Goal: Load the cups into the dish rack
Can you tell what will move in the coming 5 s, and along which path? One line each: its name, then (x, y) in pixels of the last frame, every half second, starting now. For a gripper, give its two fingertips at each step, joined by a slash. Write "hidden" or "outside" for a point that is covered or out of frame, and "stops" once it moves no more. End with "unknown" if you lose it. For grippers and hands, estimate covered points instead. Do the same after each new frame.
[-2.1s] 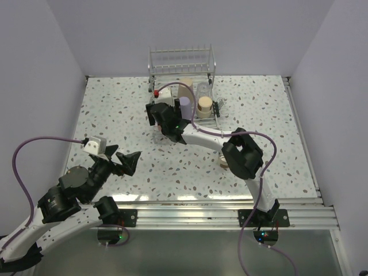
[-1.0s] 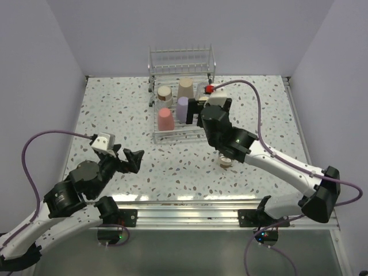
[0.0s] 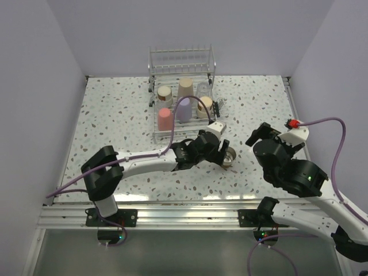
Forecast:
cream metal cup with brown band: (227, 158) (227, 158) (227, 159) (214, 149) (190, 144) (181, 144) (184, 142) (184, 139) (184, 137) (195, 135) (209, 126)
robot's left gripper: (210, 148)/(225, 155) (220, 148)/(229, 152) (221, 153)/(222, 153) (206, 144)/(206, 144) (177, 136)/(177, 136) (167, 139)/(167, 140) (172, 136)/(172, 136) (172, 133)/(172, 133) (170, 132)/(170, 132) (163, 134)/(175, 138) (138, 144)/(156, 147)
robot's right gripper: (255, 130)/(277, 141) (254, 133)/(277, 143) (252, 134)/(275, 145) (248, 131)/(269, 139) (214, 125)/(223, 129) (200, 126)/(198, 133) (194, 125)/(189, 133) (188, 127)/(181, 136) (186, 129)/(180, 136) (196, 127)/(194, 133) (212, 119)/(221, 125)

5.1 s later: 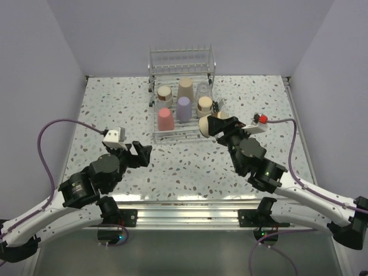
cream metal cup with brown band: (212, 124) hidden hidden hidden hidden hidden hidden hidden hidden hidden (186, 120)
robot's left gripper: (132, 144)/(151, 146) (123, 146)/(144, 148) stops
robot's right gripper: (210, 117)/(222, 122) (190, 105)/(207, 106) (182, 105)/(198, 105) (181, 109)/(196, 109) (181, 113)/(195, 113) (181, 114)/(195, 115) (181, 116)/(195, 117) (179, 116)/(196, 118) (175, 118)/(194, 118) (184, 112)/(206, 112) (208, 142)/(227, 139)

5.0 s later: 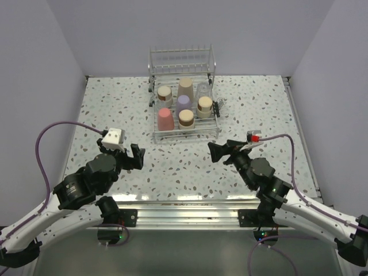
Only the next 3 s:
robot's left gripper: (123, 145)/(144, 149) (123, 146)/(143, 149) (123, 145)/(143, 145) (125, 148)/(145, 151) (108, 138)/(129, 136) (103, 139)/(123, 136) (105, 135)/(125, 133)
robot's right gripper: (209, 143)/(226, 140) (204, 159)/(220, 157) (204, 158)/(220, 156) (204, 159)/(220, 157) (203, 159)/(219, 157) stops

